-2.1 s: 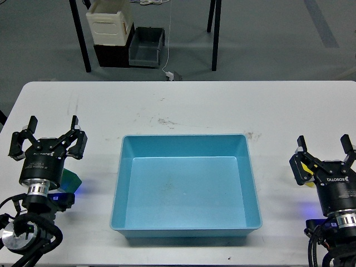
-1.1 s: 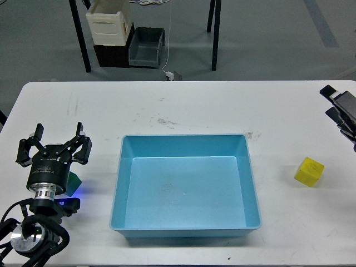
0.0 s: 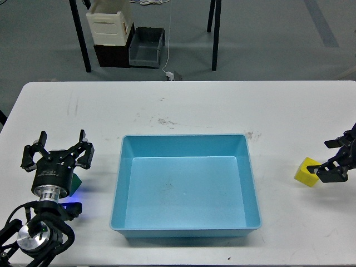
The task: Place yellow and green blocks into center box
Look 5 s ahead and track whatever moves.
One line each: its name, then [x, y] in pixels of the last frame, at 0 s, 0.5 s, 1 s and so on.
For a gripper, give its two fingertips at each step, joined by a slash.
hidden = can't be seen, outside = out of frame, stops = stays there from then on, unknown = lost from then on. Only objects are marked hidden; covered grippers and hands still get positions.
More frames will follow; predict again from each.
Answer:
yellow block: [309, 172] [310, 171] [310, 171] [309, 169] [308, 162] [290, 132] [218, 135] [199, 183] [194, 199] stops
robot's left gripper: [50, 130]/[85, 130] [56, 129]/[91, 129] [58, 132]/[93, 132] [59, 134]/[94, 134] [59, 135]/[93, 135] [58, 134]/[92, 134] [59, 133]/[93, 132] [48, 128]/[83, 126] [23, 113]/[61, 112] outside/[27, 69] [59, 62]/[44, 65]
robot's right gripper: [309, 169]/[326, 146] [307, 173]/[322, 150] [306, 174]/[322, 151] [302, 172]/[316, 158] [308, 170]/[309, 168] [260, 105]/[260, 105] [206, 162]/[206, 161] [199, 207]/[198, 175] [191, 181]/[196, 150] [166, 112]/[183, 91] [250, 53]/[243, 70]

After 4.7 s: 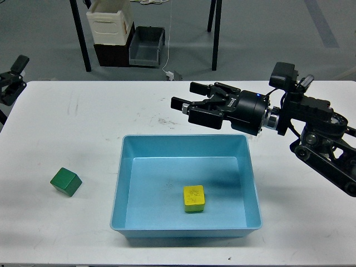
green block: [66, 182] [66, 182] [66, 182] [66, 182] [71, 184] [76, 187] [76, 158] [93, 117] [142, 128] [163, 162] [175, 181]
robot's left gripper: [10, 15]/[28, 43] [68, 108]/[46, 98] [56, 174]/[36, 152] [54, 194]/[36, 172] [78, 190]/[60, 169] [83, 185]/[73, 173] [77, 173]/[72, 168] [90, 103]/[84, 96] [190, 141]/[188, 131] [177, 175]/[174, 142] [214, 134]/[197, 111]
robot's right gripper: [184, 84]/[198, 81] [304, 61]/[283, 84] [345, 85]/[312, 110] [345, 95]/[312, 119] [347, 96]/[314, 120] [351, 96]/[318, 120] [353, 96]/[320, 120] [353, 99]/[320, 123] [353, 103]/[320, 126] [350, 101]/[317, 124] [354, 84]/[316, 107]

